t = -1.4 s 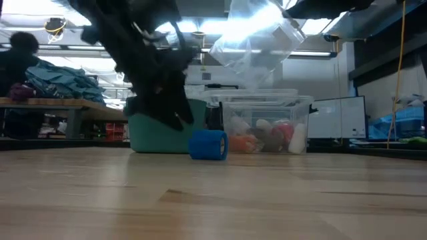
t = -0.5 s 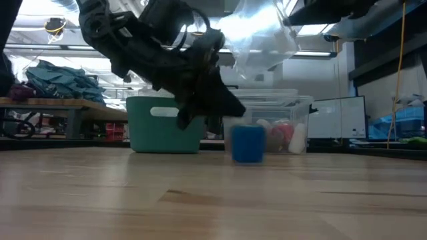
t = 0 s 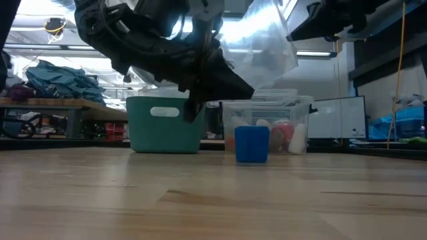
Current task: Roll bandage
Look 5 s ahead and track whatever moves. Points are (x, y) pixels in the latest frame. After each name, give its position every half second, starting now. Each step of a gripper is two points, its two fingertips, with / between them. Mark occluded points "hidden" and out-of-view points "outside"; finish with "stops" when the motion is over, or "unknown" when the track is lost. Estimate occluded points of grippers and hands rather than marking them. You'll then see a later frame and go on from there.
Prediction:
blue bandage roll: (252, 144) (252, 144) (252, 144) (252, 144) (252, 144) (253, 145) (261, 142) (270, 139) (274, 115) (263, 88) (216, 108)
clear plastic bag: (259, 44) (261, 41) (263, 39) (266, 36) (268, 39) (275, 50) (284, 89) (293, 127) (297, 143) stops
robot's left gripper: (252, 94)/(253, 93) (252, 94)/(256, 84) (254, 102)/(254, 103) (246, 111)/(242, 113) (253, 117)/(250, 122) (257, 134)/(254, 140) (249, 143)/(244, 147) (265, 130)/(265, 130) (272, 122)/(272, 122) (266, 64)/(266, 64) (206, 97)/(206, 97)
robot's right gripper: (292, 36)/(292, 36) (292, 35)/(292, 35) (291, 33)/(291, 33) (291, 33)/(291, 33) (291, 33)/(291, 33) (291, 33)/(291, 33) (291, 32)/(291, 32) (291, 32)/(291, 32) (292, 34)/(292, 34) (302, 42)/(297, 42) (339, 95)/(324, 94)

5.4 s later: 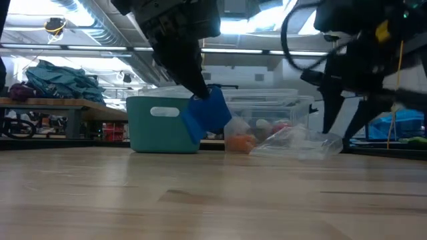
blue bandage roll: (210, 110) (212, 109) (223, 100) (236, 89) (249, 79) (250, 76) (235, 101) (218, 132) (210, 145) stops
clear plastic bag: (298, 143) (295, 141) (296, 132) (298, 120) (300, 109) (300, 93) (296, 81) (290, 70) (287, 65) (286, 64) (286, 59)
robot's left gripper: (205, 96)/(205, 96) (209, 93)/(209, 93) (212, 91)/(212, 91) (221, 88)/(221, 88) (237, 72)/(237, 72) (255, 55)/(255, 55) (246, 55)/(246, 55) (244, 57)/(247, 53) (250, 42)/(255, 32) (250, 44)/(254, 36) (246, 48)/(252, 42)
robot's right gripper: (352, 136)/(333, 129) (344, 155)/(326, 146) (307, 137)/(304, 134) (307, 131)/(306, 131) (306, 79)/(306, 79) (310, 54)/(310, 54) (313, 54)/(312, 54) (305, 43)/(305, 43) (295, 30)/(295, 30) (296, 28)/(296, 28) (297, 26)/(297, 26)

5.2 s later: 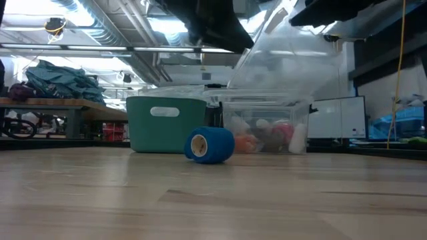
clear plastic bag: (286, 57) (286, 57) (288, 55) (292, 52) (297, 46) (303, 36) (308, 27) (312, 23) (314, 13) (312, 7) (308, 4)
robot's left gripper: (244, 49)/(250, 45) (243, 49)/(250, 45) (242, 50)/(249, 46) (241, 50)/(248, 46) (252, 29)/(259, 27) (257, 21)/(263, 18) (269, 2)/outside outside outside outside outside
robot's right gripper: (296, 18)/(296, 18) (297, 20)/(297, 20) (302, 17)/(302, 17) (306, 12)/(306, 12) (305, 7)/(305, 7) outside outside outside outside outside outside

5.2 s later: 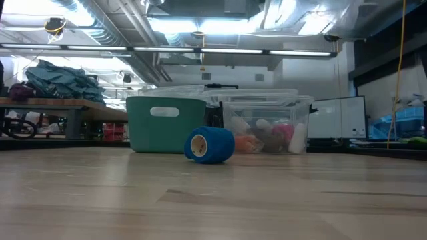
clear plastic bag: (307, 3) (300, 2) (289, 4) (269, 18) (261, 27) (273, 29) (283, 32) (288, 42) (285, 46) stops
robot's left gripper: outside outside outside outside (236, 23)/(236, 23) (244, 11)/(244, 11) (245, 11)/(245, 11) (252, 20)/(252, 20) (251, 20)/(251, 20) (252, 19)/(252, 17) (228, 18)/(228, 8)

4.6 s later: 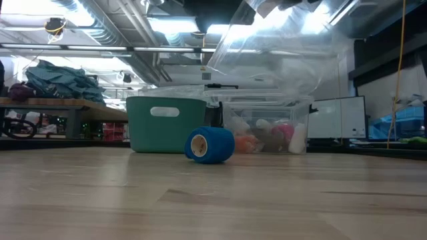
blue bandage roll: (209, 145) (209, 145) (209, 145) (211, 145) (219, 145) (227, 145) (235, 145) (242, 145) (248, 145) stops
clear plastic bag: (282, 44) (286, 45) (290, 47) (293, 48) (293, 48) (292, 49) (293, 47) (294, 45) (294, 41) (290, 32) (296, 34)
robot's left gripper: (251, 21)/(252, 17) (221, 23)/(221, 13) (197, 78)/(197, 71) (193, 131)/(190, 132) (203, 132)/(202, 135) (216, 118)/(215, 124) (224, 132)/(222, 138) (229, 130)/(229, 136) (217, 149)/(216, 153) (205, 159)/(205, 159) (224, 142)/(227, 138)

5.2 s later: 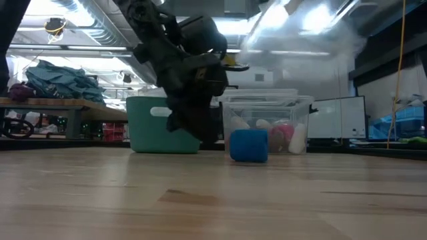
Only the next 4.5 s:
blue bandage roll: (249, 145) (249, 145) (249, 145) (249, 145) (249, 145) (249, 145) (253, 144) (253, 145) (257, 144) (261, 139)
clear plastic bag: (302, 39) (314, 34) stops
robot's left gripper: (212, 144)/(214, 141) (196, 130)/(196, 130) (200, 103)/(200, 103) (202, 96)/(204, 85) (201, 124)/(210, 104) (227, 139)/(237, 121) (241, 134)/(251, 116) (244, 145)/(254, 126) (249, 140)/(258, 124) (255, 130)/(256, 128)

